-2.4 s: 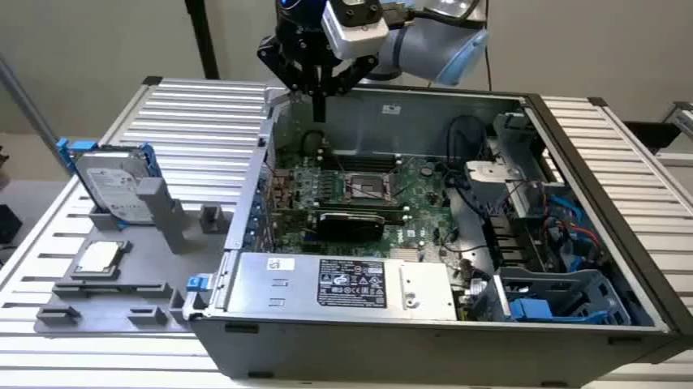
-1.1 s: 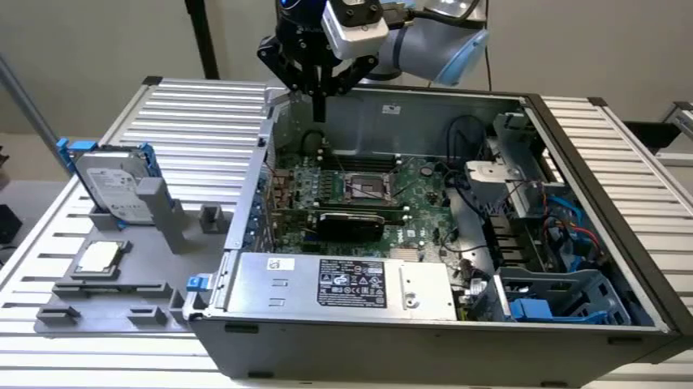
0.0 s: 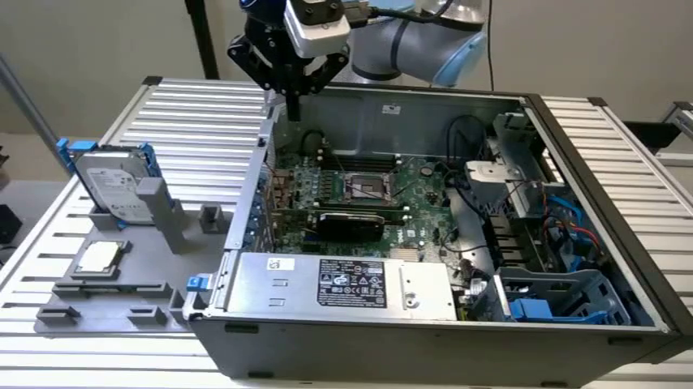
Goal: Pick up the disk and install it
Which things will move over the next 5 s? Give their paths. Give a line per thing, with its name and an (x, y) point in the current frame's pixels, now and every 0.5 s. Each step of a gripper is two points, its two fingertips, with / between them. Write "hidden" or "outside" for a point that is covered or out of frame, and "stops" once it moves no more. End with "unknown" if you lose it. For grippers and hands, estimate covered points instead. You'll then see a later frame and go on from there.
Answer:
gripper: (301, 116)/(301, 116) (283, 116)/(283, 116) (264, 115)/(264, 115) (245, 114)/(245, 114) (226, 114)/(226, 114) (207, 113)/(207, 113) (188, 112)/(188, 112) (169, 112)/(169, 112) (150, 112)/(150, 112) (132, 112)/(132, 112) (113, 114)/(113, 114)

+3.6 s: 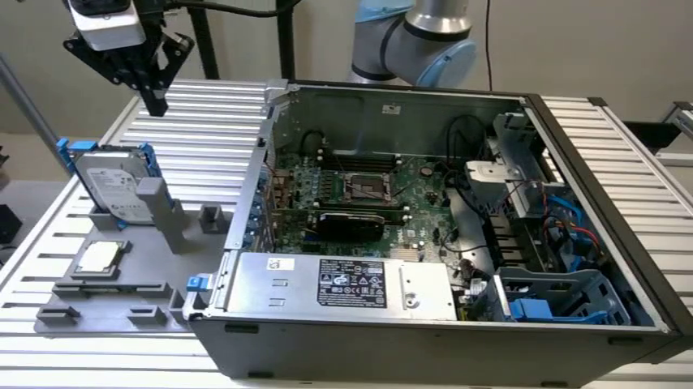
gripper: (165, 112)/(165, 112) (147, 112)/(147, 112) (128, 113)/(128, 113) (110, 114)/(110, 114) (92, 116)/(92, 116) (76, 119)/(76, 119) (69, 120)/(69, 120) stops

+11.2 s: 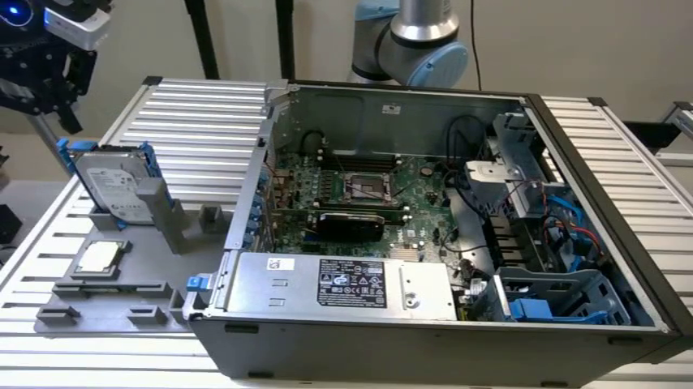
gripper: (76, 129)/(76, 129) (76, 130)/(76, 130) (78, 131)/(78, 131) (79, 132)/(79, 132) (79, 133)/(79, 133) (79, 133)/(79, 133) (78, 134)/(78, 134) (87, 108)/(59, 147) (91, 108)/(64, 149) (94, 112)/(68, 154) (96, 118)/(71, 160)

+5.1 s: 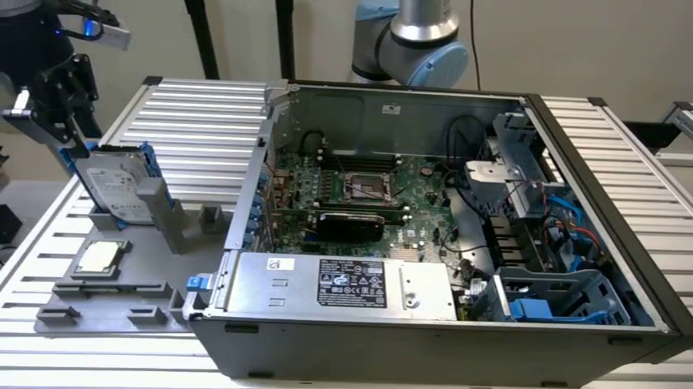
gripper: (97, 119)/(72, 161) (98, 120)/(73, 162) (99, 120)/(72, 162) (99, 121)/(71, 162) (100, 121)/(72, 162) (100, 124)/(72, 165) (100, 128)/(72, 169) (102, 132)/(74, 173) (103, 135)/(75, 176) (102, 138)/(74, 179) (103, 143)/(76, 184)

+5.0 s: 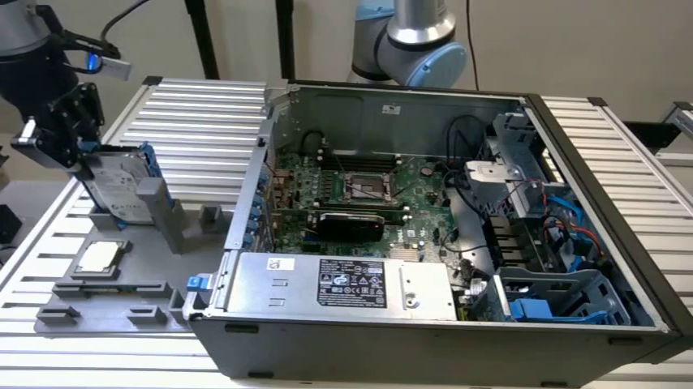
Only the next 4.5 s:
gripper: (103, 143)/(76, 184) (105, 145)/(78, 186) (106, 145)/(79, 186) (98, 169)/(96, 172) stops

